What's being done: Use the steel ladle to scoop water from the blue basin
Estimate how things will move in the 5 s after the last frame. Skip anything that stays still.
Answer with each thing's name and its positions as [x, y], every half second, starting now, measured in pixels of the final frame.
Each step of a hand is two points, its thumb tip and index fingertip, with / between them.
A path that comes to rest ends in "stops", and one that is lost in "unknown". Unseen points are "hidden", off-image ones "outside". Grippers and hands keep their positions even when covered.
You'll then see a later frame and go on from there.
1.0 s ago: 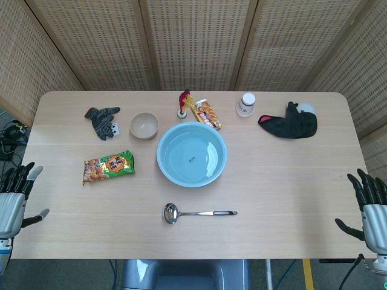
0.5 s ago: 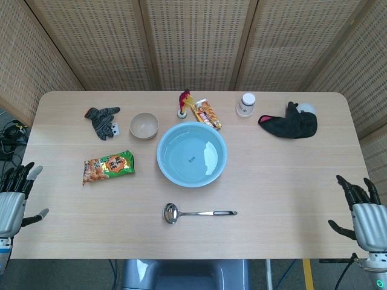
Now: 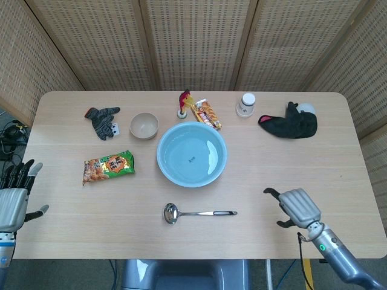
steel ladle: [197, 213] [197, 213] [197, 213] [197, 213] [197, 213] [197, 213] [197, 217] [203, 218] [214, 209] [217, 203] [214, 179]
right robot hand: [278, 222]/[264, 192] [230, 221]/[223, 205] [223, 215]/[218, 203] [220, 217]/[216, 207] [218, 216]/[215, 209] [217, 215]/[215, 210] [217, 213]/[215, 210] [224, 212]/[222, 208] [236, 208]/[234, 203] [242, 205]/[240, 199] [239, 180]/[237, 174]

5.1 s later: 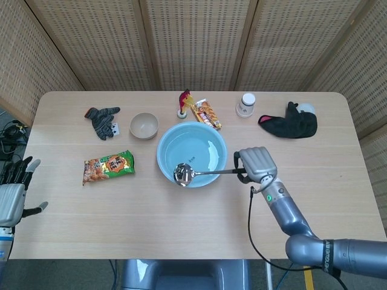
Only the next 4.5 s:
steel ladle: [213, 173] [210, 149] [204, 149] [209, 147] [212, 150] [212, 158] [216, 157] [218, 152] [222, 147] [222, 145]
left robot hand: [47, 202]/[40, 159] [44, 199]/[35, 158] [41, 198]/[30, 155] [41, 198]/[30, 156] [42, 198]/[32, 156] [44, 199]/[34, 157] [45, 200]/[36, 158] stops
right robot hand: [238, 174]/[236, 168] [231, 152]/[230, 147] [220, 148]/[218, 143] [223, 144]/[221, 138] [227, 148]/[224, 142] [227, 155]/[225, 149] [229, 158]/[228, 152] [232, 154]/[231, 148] [234, 150]/[233, 144] [235, 148]/[234, 142]

